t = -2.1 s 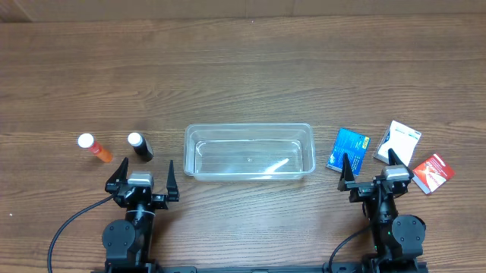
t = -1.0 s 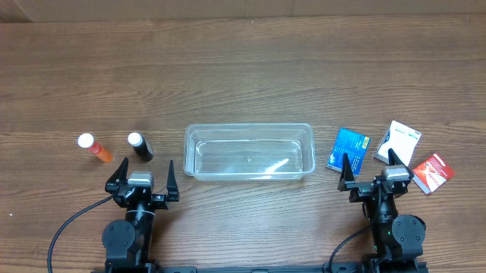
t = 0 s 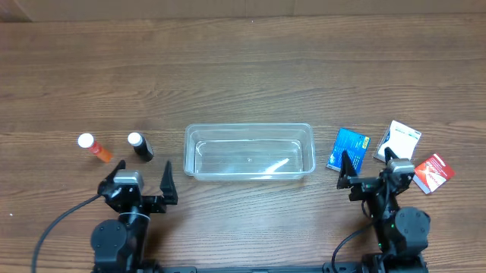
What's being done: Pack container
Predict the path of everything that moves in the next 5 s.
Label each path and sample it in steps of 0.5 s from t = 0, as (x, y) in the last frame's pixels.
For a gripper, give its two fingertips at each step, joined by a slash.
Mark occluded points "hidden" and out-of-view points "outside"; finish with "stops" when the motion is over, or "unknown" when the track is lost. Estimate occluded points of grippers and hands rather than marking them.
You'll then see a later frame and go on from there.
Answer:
dark bottle with white cap: (141, 147) hidden hidden (141, 147) (142, 147) (155, 130) (183, 134) (201, 145) stops
robot's left gripper: (125, 162)/(167, 163) (119, 134)/(163, 130) (113, 139)/(153, 127) (123, 145)/(158, 131) (134, 144)/(146, 139) (135, 137)/(145, 134) (185, 130)/(196, 130) (199, 139)/(208, 138) (194, 145)/(211, 144) (123, 108)/(171, 99) (54, 143)/(90, 115)
robot's right gripper: (346, 152)/(386, 149) (345, 113)/(385, 118) (339, 111)/(378, 117) stops

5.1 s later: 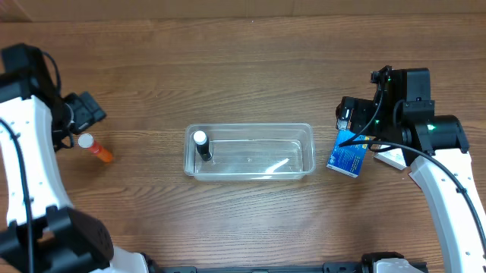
orange tube with white cap: (96, 149) (96, 148) (96, 148) (129, 136) (163, 124) (183, 144) (194, 153) (196, 161) stops
robot's left gripper: (64, 146)/(99, 120) (85, 153)/(112, 134) (92, 152)/(104, 144) (96, 151)/(104, 146) (155, 138)/(165, 136) (180, 149)/(189, 147) (192, 155)/(201, 155) (188, 165)/(208, 163) (179, 141)/(216, 139) (111, 109)/(156, 95) (98, 108)/(142, 91)
robot's right gripper: (339, 111)/(378, 117) (339, 112)/(378, 117) (339, 112)/(378, 117) (339, 112)/(378, 117) (339, 111)/(378, 117) (339, 111)/(378, 117) (339, 111)/(378, 117) (339, 111)/(378, 117) (339, 111)/(378, 117) (350, 106)/(390, 117) (339, 125)/(375, 139)

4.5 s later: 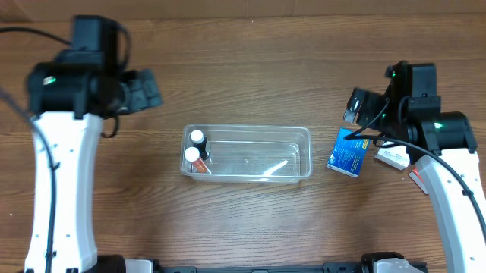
blue box: (349, 152) (349, 152) (349, 152) (349, 152) (349, 153) (349, 143) (312, 132) (289, 137) (284, 150) (281, 157) (280, 159)
robot's left gripper: (106, 109)/(152, 94) (98, 108)/(142, 91) stops
robot's right gripper: (351, 102)/(391, 115) (338, 127)/(374, 140) (335, 136)/(369, 149) (336, 140)/(369, 153) (337, 147)/(363, 158) (338, 145)/(364, 155) (300, 118)/(332, 119) (270, 148)/(300, 145) (264, 151)/(300, 148) (291, 104)/(332, 107) (421, 91)/(454, 118)

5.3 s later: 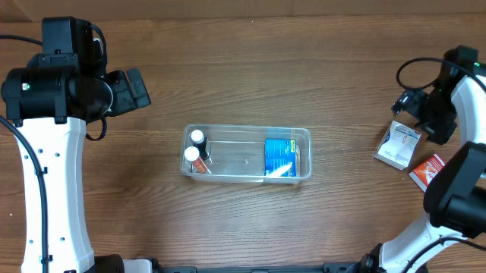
white box: (398, 145) (398, 145) (399, 145) (374, 117) (283, 116) (256, 152) (252, 157) stops
robot's right gripper: (396, 117)/(427, 138) (383, 136)/(412, 157) (387, 138)/(406, 151) (364, 95)/(388, 105) (266, 119)/(292, 118) (241, 151)/(265, 152) (238, 156)/(264, 158) (232, 153)/(264, 157) (317, 87)/(353, 106) (436, 135)/(457, 168) (422, 158)/(444, 188)

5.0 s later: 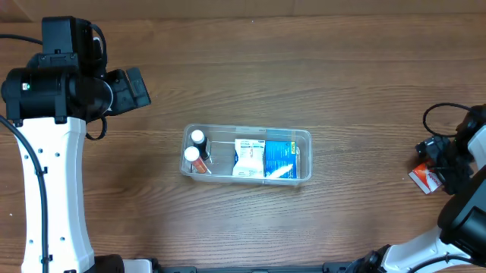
red box: (431, 174) (425, 156) (415, 126) (302, 124) (280, 152) (280, 157) (280, 157) (280, 156) (279, 149) stops
robot's left gripper: (98, 109)/(143, 93) (98, 109)/(143, 93) (98, 110)/(143, 93) (98, 110)/(143, 93) (98, 110)/(143, 93) (98, 110)/(143, 93) (98, 110)/(143, 93) (98, 110)/(143, 93) (98, 110)/(143, 93) (101, 100)/(146, 88) (116, 106)/(159, 98)
robot's right gripper: (421, 159)/(443, 189) (418, 162)/(434, 184) (401, 113)/(424, 133) (275, 134)/(304, 135) (268, 154)/(295, 155) (270, 156)/(298, 156) (283, 147)/(284, 147) (292, 138)/(292, 138) (297, 139)/(297, 139) (327, 74)/(368, 84) (367, 81)/(408, 96)

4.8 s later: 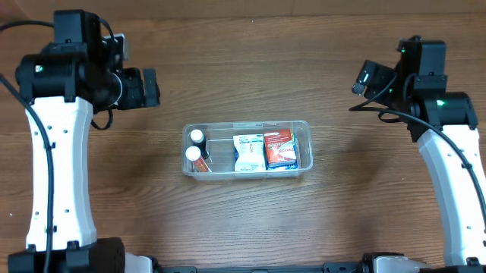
robot's left gripper: (115, 100)/(158, 93) (112, 119)/(164, 121) (115, 187)/(162, 187) (116, 194)/(163, 195) (117, 194)/(163, 195) (117, 194)/(163, 195) (117, 194)/(163, 195) (117, 194)/(163, 195) (131, 166)/(173, 167) (136, 160)/(177, 164) (136, 160)/(177, 164)
robot's right gripper: (361, 76)/(401, 90) (372, 125)/(413, 139) (373, 146)/(414, 160) (368, 147)/(409, 160) (361, 159)/(398, 166) (349, 153)/(387, 153) stops

